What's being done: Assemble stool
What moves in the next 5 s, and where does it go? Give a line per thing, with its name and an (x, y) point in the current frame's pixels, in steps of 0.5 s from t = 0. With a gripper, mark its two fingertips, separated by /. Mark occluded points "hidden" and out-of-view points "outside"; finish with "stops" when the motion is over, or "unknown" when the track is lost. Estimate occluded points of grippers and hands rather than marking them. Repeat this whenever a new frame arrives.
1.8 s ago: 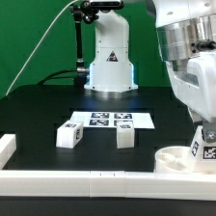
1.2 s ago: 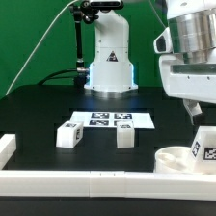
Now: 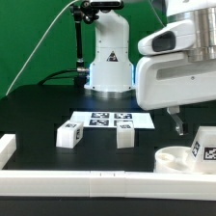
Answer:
white tagged stool leg: (206, 152) (206, 152) (205, 152) (205, 152) (203, 152) (201, 153) (199, 153) (196, 154) (193, 154) (191, 154) (191, 154)
gripper: (188, 132)/outside (200, 134)/outside (205, 141)/(214, 130) (212, 143)/(203, 132) (206, 140)/(201, 134) (194, 140)/(200, 135) (187, 140)/(202, 136) (181, 138)/(203, 136) (180, 138)/(205, 136) (162, 123)/(206, 120) (135, 114)/(179, 111)

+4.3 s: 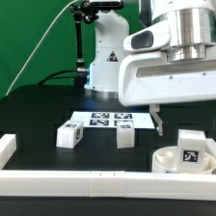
white tagged stool leg: (125, 133) (125, 133) (125, 133) (125, 133) (125, 133) (125, 133) (125, 133) (125, 133) (125, 133) (125, 133) (130, 118)
gripper: (173, 135)/(210, 133) (134, 113)/(177, 111) (117, 122)/(158, 121) (92, 127)/(131, 127) (86, 128)/(124, 128) (105, 131)/(141, 130) (112, 129)/(147, 127) (114, 128)/(148, 127) (110, 130)/(142, 131) (111, 135)/(139, 136) (116, 136)/(132, 136)

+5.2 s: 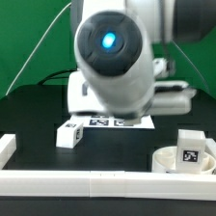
white tagged stool leg: (191, 154) (191, 154) (191, 154) (191, 154) (191, 154) (191, 154) (191, 154) (191, 154) (187, 153) (184, 151) (183, 151)
white tagged stool leg: (131, 112) (139, 121) (145, 120) (152, 115) (158, 112) (157, 112) (153, 115) (159, 120) (165, 128) (164, 132) (161, 134)
gripper: (120, 123)/(137, 122) (132, 111)/(149, 110) (141, 111)/(160, 109) (145, 102)/(165, 100) (148, 99)/(168, 97) (143, 96)/(163, 94) (141, 99)/(161, 96) (152, 107)/(172, 103) (154, 113)/(174, 110) (153, 117)/(173, 114) (150, 121)/(171, 118)

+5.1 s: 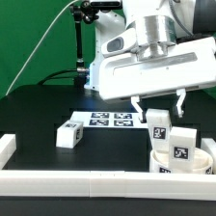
white tagged stool leg: (182, 151) (182, 151) (182, 151) (182, 151) (182, 151) (182, 151) (182, 151) (182, 151) (181, 151) (178, 150) (172, 149)
white tagged stool leg: (160, 134) (159, 134) (159, 134) (159, 134) (160, 134) (159, 134) (159, 134) (158, 134) (159, 133) (163, 133) (169, 132)
gripper: (150, 121)/(171, 119) (146, 108)/(185, 101) (146, 106)/(185, 99) (146, 110)/(184, 103) (148, 111)/(184, 103) (148, 113)/(178, 104) (156, 116)/(175, 108) (155, 124)/(169, 117) (157, 123)/(168, 118) (150, 124)/(169, 119) (150, 123)/(171, 120)

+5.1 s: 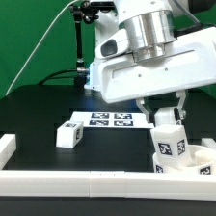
white tagged stool leg: (171, 148) (164, 146) (162, 147) (162, 147) (162, 147) (162, 147) (162, 147) (162, 147) (162, 147) (162, 146) (161, 145)
white tagged stool leg: (170, 132) (180, 132) (187, 134) stops
gripper: (155, 123)/(174, 120) (167, 121)/(183, 120) (169, 120)/(189, 119) (172, 108)/(206, 105) (171, 111)/(210, 104) (173, 112)/(208, 103) (183, 113)/(203, 104) (184, 119)/(185, 110) (197, 123)/(179, 116) (193, 126)/(171, 119) (186, 125)/(176, 121)

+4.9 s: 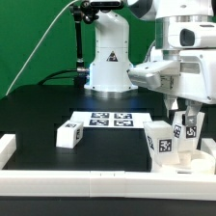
white tagged stool leg: (161, 145) (160, 146) (158, 147) (164, 145) (161, 143) (161, 140) (163, 139) (164, 137) (165, 136) stops
white tagged stool leg: (187, 135) (186, 136) (185, 137) (191, 137) (192, 137) (194, 137) (196, 138) (198, 140) (200, 141) stops
gripper: (187, 124)/(176, 120) (179, 126)/(177, 120) (176, 127)/(181, 121) (179, 126)/(193, 122) (179, 126)/(198, 123) (183, 125)/(204, 123) (196, 124)/(214, 123) (194, 115)/outside (193, 115)/outside (196, 112)/outside (209, 109)/outside

